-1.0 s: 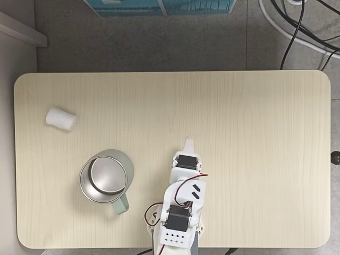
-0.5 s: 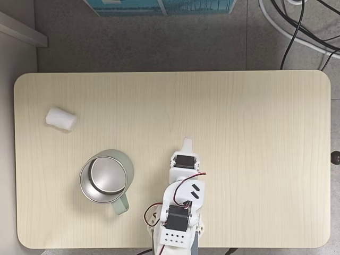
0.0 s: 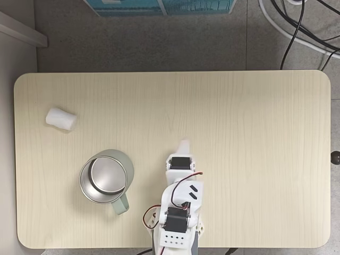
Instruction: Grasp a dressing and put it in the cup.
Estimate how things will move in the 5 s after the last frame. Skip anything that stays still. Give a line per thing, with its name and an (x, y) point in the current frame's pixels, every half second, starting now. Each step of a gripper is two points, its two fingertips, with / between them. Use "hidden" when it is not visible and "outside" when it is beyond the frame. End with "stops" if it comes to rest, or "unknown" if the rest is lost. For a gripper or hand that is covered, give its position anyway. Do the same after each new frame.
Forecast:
white gauze dressing roll: (61, 119) (61, 119) (61, 119) hidden hidden hidden hidden (59, 120) (72, 141) (88, 166) (99, 179)
white robot gripper: (185, 139)/(185, 142) (169, 122)/(177, 129) (110, 107)/(135, 114) (65, 118)/(87, 109) (56, 127)/(70, 111) (55, 129)/(66, 112) (54, 128)/(65, 113) (54, 127)/(63, 114) (66, 147)/(77, 137) (81, 173)/(94, 166) (92, 185)/(106, 181)

